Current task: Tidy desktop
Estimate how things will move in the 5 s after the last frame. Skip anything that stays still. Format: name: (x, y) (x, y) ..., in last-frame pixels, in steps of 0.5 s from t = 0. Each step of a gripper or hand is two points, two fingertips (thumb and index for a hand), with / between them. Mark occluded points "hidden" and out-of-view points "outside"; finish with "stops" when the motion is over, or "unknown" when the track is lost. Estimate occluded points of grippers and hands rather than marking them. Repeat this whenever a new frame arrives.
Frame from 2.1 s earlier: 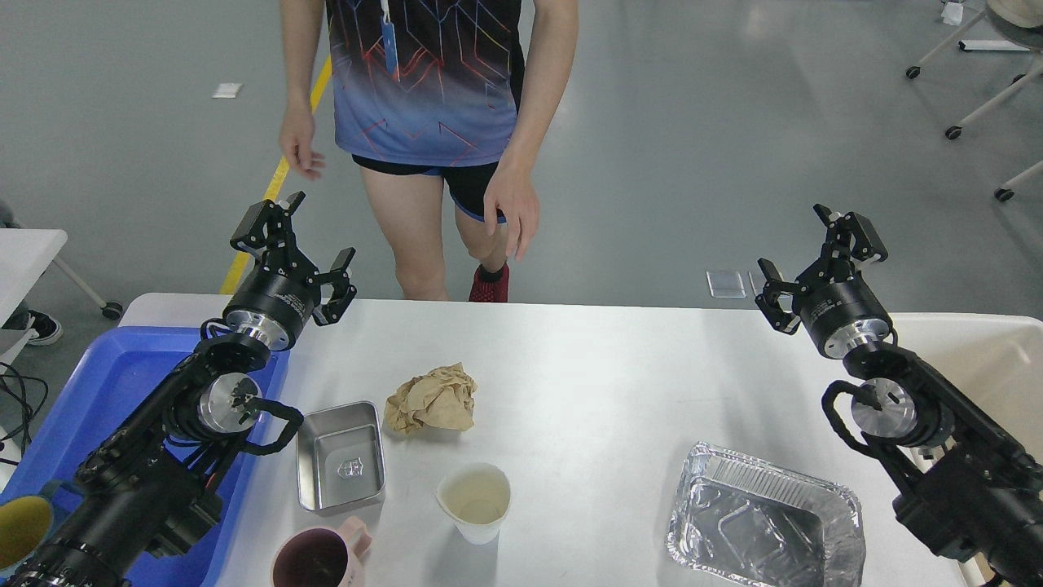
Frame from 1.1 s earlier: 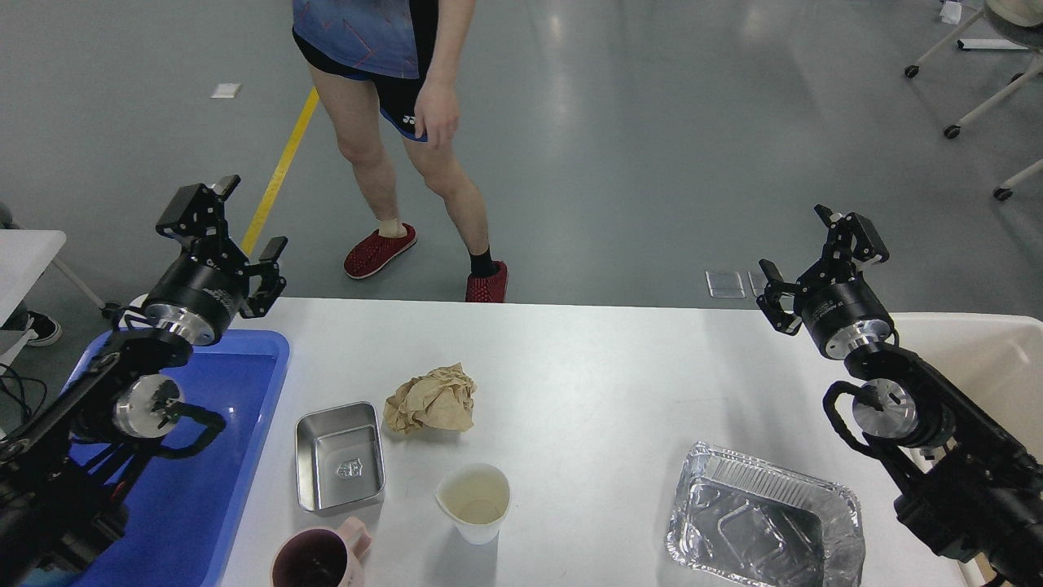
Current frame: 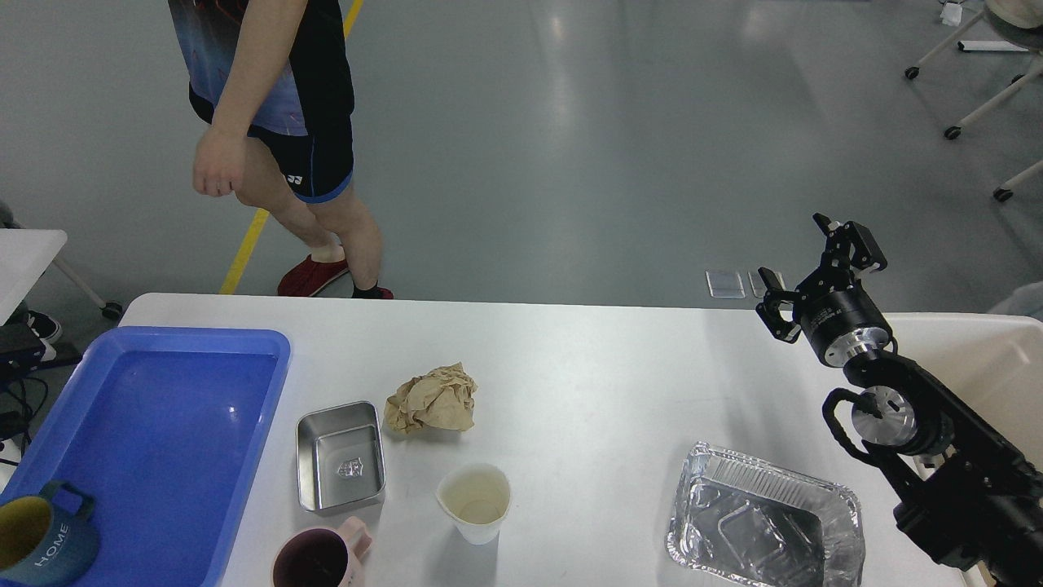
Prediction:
pink mug: (321, 561) (321, 561) (321, 561) (321, 561) (321, 561) (323, 561) (323, 561) (286, 516) (190, 436) (110, 414) (120, 496)
hand on the left: outside outside (155, 124)/(152, 132) outside outside (160, 122)/(161, 134) (174, 129)/(177, 142) (177, 90)/(190, 133) (185, 58)/(196, 87) (211, 64)/(209, 85) (210, 64)/(210, 83)
hand on the right: (238, 179)/(223, 196) (337, 173)/(349, 184) (175, 157)/(182, 168) (224, 152)/(240, 166) (233, 137)/(247, 151) (308, 146)/(320, 158) (326, 155)/(337, 166) (212, 142)/(224, 156) (118, 117)/(137, 133) (139, 124)/(152, 136) (130, 121)/(145, 131)
robot's left gripper: (71, 351)/(21, 413) (138, 403)/(88, 453) (242, 512)/(190, 542) (290, 545)/(243, 567) (309, 555)/(265, 577) (301, 565)/(282, 576) (281, 580)/(281, 580) (269, 536)/(268, 536) (130, 414)/(128, 415) (77, 430)/(73, 432) (67, 516)/(60, 520)
robot's right gripper: (815, 210)/(765, 259) (815, 212)/(766, 262) (816, 216)/(767, 265) (816, 220)/(767, 269) (817, 226)/(768, 274) (818, 228)/(769, 277) stops

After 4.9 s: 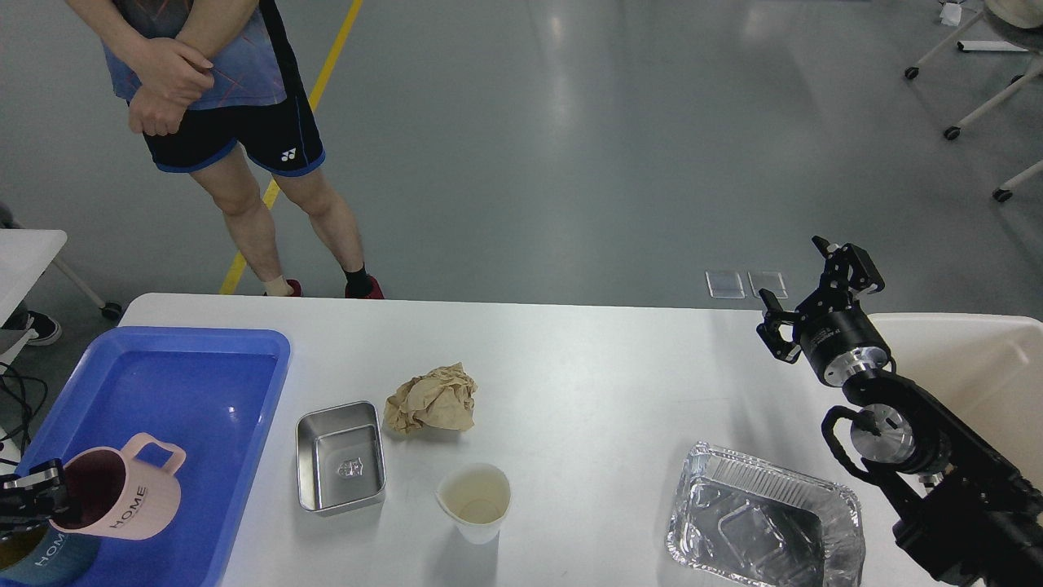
pink mug: (119, 489) (127, 526) (145, 533) stops
robot's left gripper: (72, 507)/(66, 511) (81, 541)/(75, 545) (122, 525)/(69, 558) (144, 480)/(79, 525) (160, 354)/(103, 396) (144, 302)/(85, 345) (268, 377)/(218, 418) (311, 428)/(261, 459) (314, 436)/(270, 465) (342, 449)/(315, 466) (321, 473)/(319, 475)
robot's right gripper: (814, 234)/(766, 282) (810, 234)/(762, 282) (809, 236)/(761, 284) (797, 240)/(750, 287) (783, 221)/(734, 269) (819, 192)/(767, 243) (810, 206)/(759, 257) (807, 217)/(758, 267) (807, 224)/(758, 274) (811, 225)/(762, 275) (812, 232)/(763, 282)

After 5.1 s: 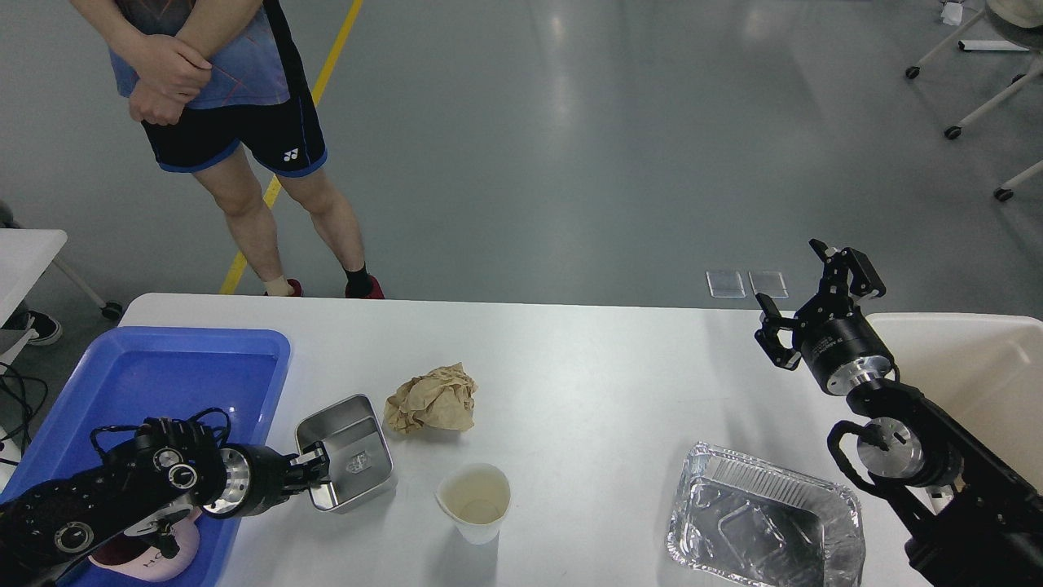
small steel tray: (345, 453) (289, 409) (146, 314) (102, 297) (124, 354) (155, 386) (153, 395) stops
hand on the left: (210, 64)/(209, 80) (207, 64)/(206, 80) (219, 54)/(216, 72) (277, 31)/(273, 56) (303, 28)/(301, 55) (312, 28)/(306, 53) (311, 33)/(306, 58) stops
hand on the right: (132, 114)/(147, 122) (130, 113)/(145, 123) (135, 111)/(149, 121) (180, 117)/(195, 127) (201, 110)/(216, 120) stops
robot's left gripper: (322, 471)/(321, 471) (261, 427)/(261, 427) (89, 321)/(89, 321) (68, 328)/(67, 329) (112, 386)/(111, 388) (129, 415)/(119, 428) (134, 400)/(91, 455) (208, 290)/(164, 336) (306, 256)/(253, 288) (228, 266)/(170, 296) (312, 200)/(280, 254)

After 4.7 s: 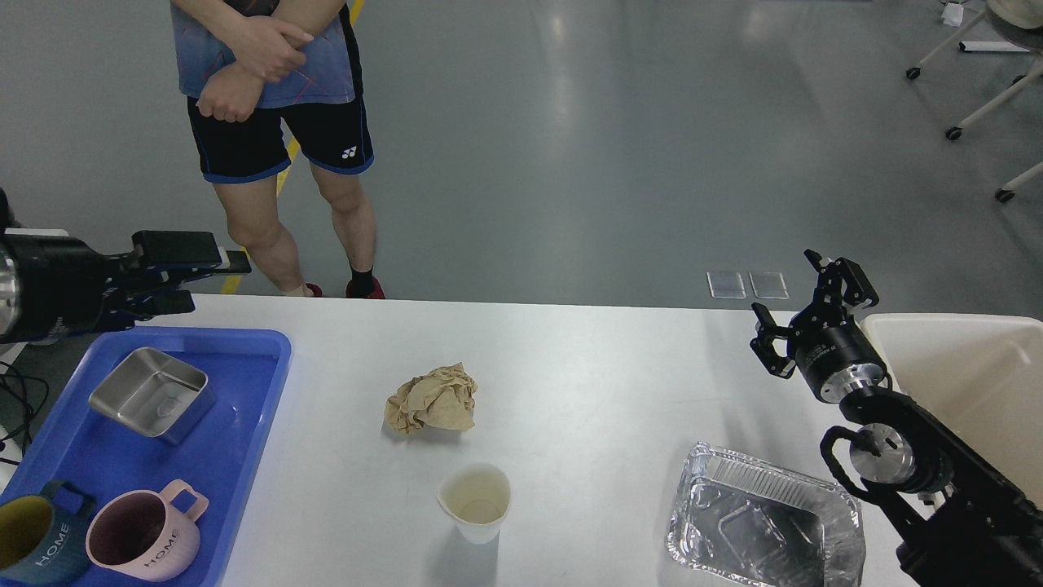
aluminium foil tray: (764, 518) (764, 518) (764, 518) (764, 518) (764, 518) (764, 518) (764, 518) (764, 518) (764, 518) (761, 517) (751, 482)
robot's left gripper: (249, 255)/(197, 292) (348, 161)/(334, 224) (388, 191)/(411, 252) (344, 220)/(390, 267) (326, 231)/(372, 279) (337, 248)/(381, 295) (335, 255)/(379, 302) (326, 265)/(370, 312) (324, 270)/(367, 317) (321, 275)/(364, 322) (322, 280)/(364, 326)
robot's right gripper: (806, 246)/(758, 295) (805, 252)/(757, 301) (804, 253)/(757, 301) (812, 248)/(765, 298) (921, 253)/(904, 318) (990, 376)/(1029, 447) (972, 437)/(1022, 503) (881, 506)/(930, 557) (821, 525)/(859, 565) (818, 545)/(818, 545) (809, 514)/(809, 514)

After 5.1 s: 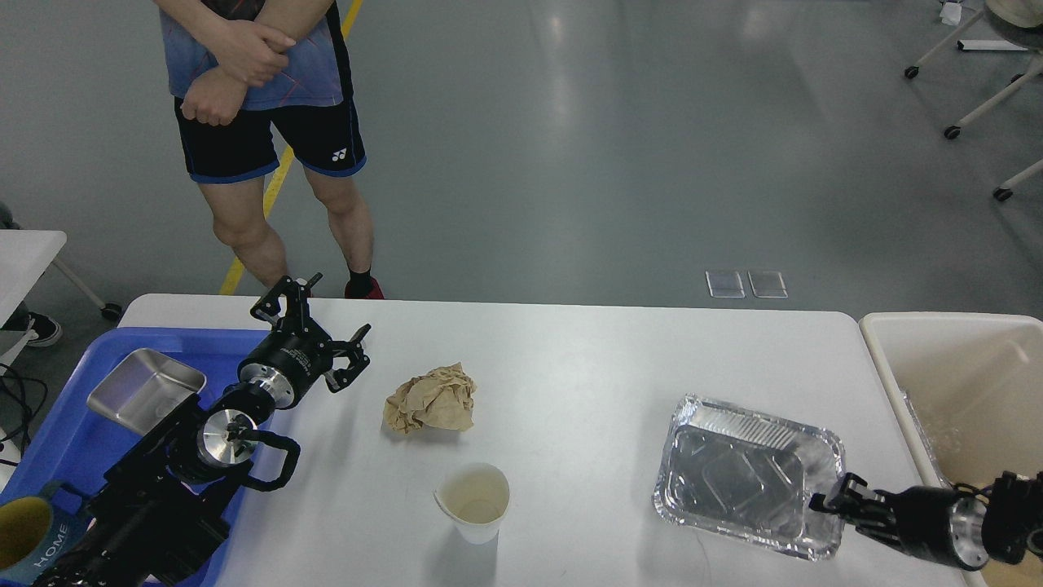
aluminium foil tray: (750, 476) (817, 289) (815, 287) (714, 298) (638, 312) (579, 323) stops
robot's left gripper: (322, 280)/(365, 326) (323, 279)/(365, 325) (325, 277)/(368, 324) (324, 282)/(367, 328) (338, 287)/(375, 337) (338, 290)/(375, 339) (376, 274)/(399, 333) (294, 330)/(277, 390) (133, 365)/(90, 427) (149, 360)/(105, 419) (315, 376)/(269, 418)
robot's right gripper: (806, 490)/(806, 490) (893, 301)/(893, 301) (878, 310)/(878, 310) (753, 334)/(753, 334) (700, 332)/(700, 332) (640, 338)/(640, 338) (636, 339)/(636, 339) stops

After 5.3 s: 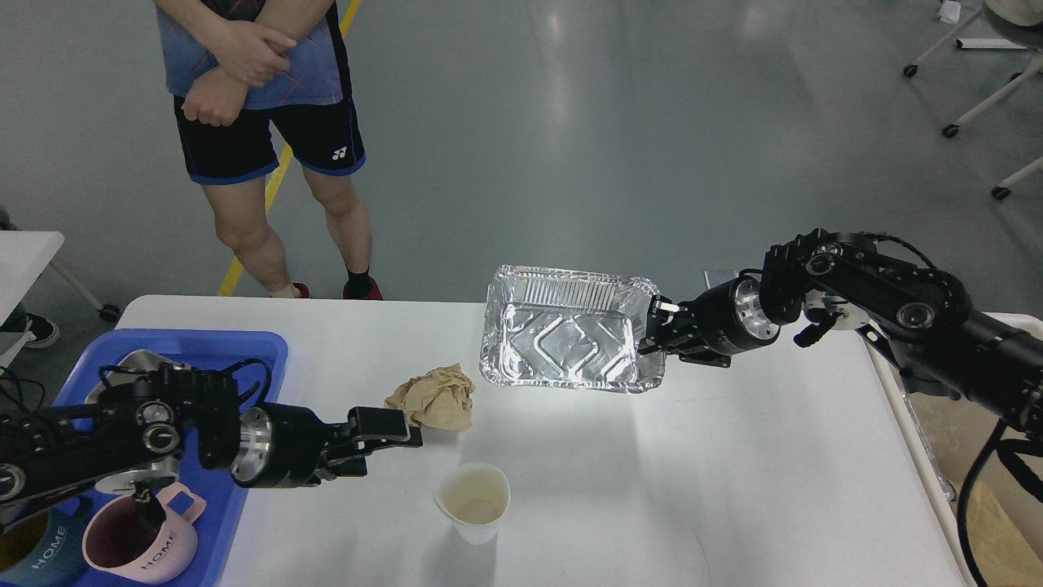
white paper cup: (474, 501) (474, 501) (474, 501) (475, 501) (465, 500) (431, 482) (394, 406) (440, 336) (486, 266) (551, 279) (582, 324)
hand on the left: (295, 42)/(288, 65) (294, 43)/(288, 66) (211, 46)/(190, 58) (48, 44)/(3, 39) (38, 49)/(16, 51) (72, 42)/(65, 61) (135, 13)/(134, 33) outside outside outside outside
hand on the right: (186, 113)/(200, 122) (188, 113)/(203, 122) (140, 99)/(141, 115) (45, 56)/(15, 77) (55, 55)/(28, 45) (94, 66)/(62, 41) (150, 49)/(135, 20) outside outside outside outside
robot's left gripper: (422, 436)/(370, 463) (457, 465)/(403, 485) (475, 470)/(422, 489) (486, 491)/(448, 496) (458, 499)/(457, 499) (428, 495)/(428, 495) (341, 361)/(341, 361) (151, 276)/(150, 276) (394, 231)/(393, 231) (549, 296)/(546, 296) (580, 309)/(531, 313)

